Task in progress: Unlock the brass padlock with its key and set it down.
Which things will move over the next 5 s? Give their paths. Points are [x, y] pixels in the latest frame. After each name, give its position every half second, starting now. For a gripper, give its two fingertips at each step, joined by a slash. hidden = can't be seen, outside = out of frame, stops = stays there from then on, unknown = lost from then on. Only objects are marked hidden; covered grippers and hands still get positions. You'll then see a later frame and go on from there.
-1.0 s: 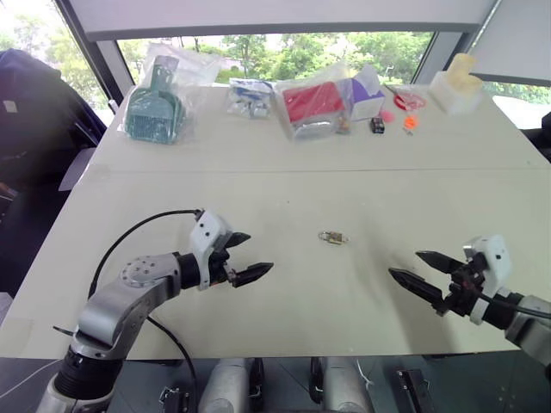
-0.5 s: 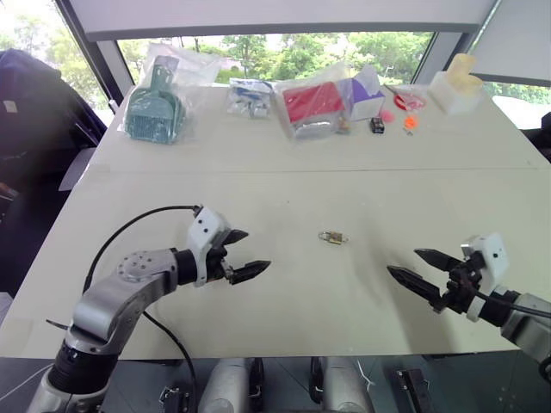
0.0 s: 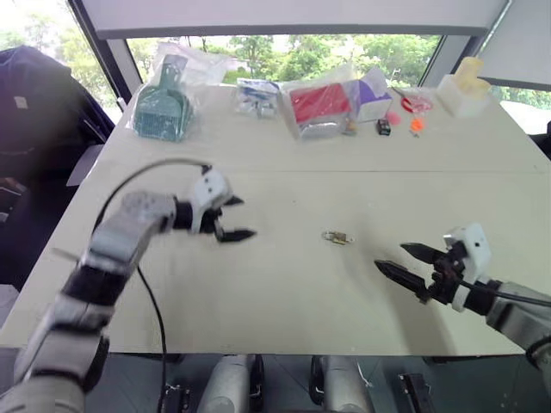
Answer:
brass padlock: [336, 237] [338, 239] [338, 238] [337, 240] [328, 198] [333, 192] [332, 191] [332, 192] [333, 193] [334, 184] [335, 182]
small silver key: [350, 240] [352, 241] [352, 241] [351, 243] [340, 196] [348, 189] [347, 188] [346, 188] [348, 191] [350, 182] [351, 179]
left gripper: [244, 202]/[257, 233] [331, 203]/[330, 237] [343, 230]/[344, 262] [343, 236]/[346, 248] [332, 193]/[333, 206] [337, 186]/[340, 201] [337, 185]/[340, 200] [336, 185]/[340, 200] [338, 187]/[341, 202] [343, 175]/[343, 191] [345, 170]/[343, 187]
right gripper: [374, 262]/[399, 245] [373, 268]/[401, 253] [381, 262]/[412, 250] [377, 258]/[410, 246] [353, 212]/[377, 210] [341, 198]/[358, 199] [346, 193]/[348, 192] [344, 189]/[346, 187] [345, 185]/[347, 183] [348, 175]/[350, 173] [350, 169]/[351, 167]

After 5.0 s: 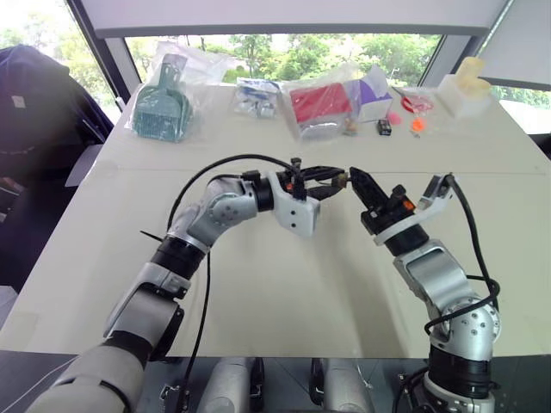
brass padlock: [335, 182] [332, 183] [338, 185] [342, 186] [343, 191] stops
small silver key: [351, 179] [350, 180] [356, 181] [361, 182] [362, 190] stops
left gripper: [345, 170]/[343, 187] [342, 174]/[342, 189] [347, 175]/[346, 192] [350, 176]/[349, 194] [329, 156]/[337, 198] [320, 140]/[334, 179] [313, 111]/[332, 142] [322, 136]/[338, 168] [328, 149]/[340, 183] [331, 157]/[340, 192] [326, 158]/[335, 192]
right gripper: [350, 169]/[351, 167] [364, 172]/[366, 169] [349, 178]/[352, 175] [337, 183]/[341, 180] [340, 188]/[343, 184] stops

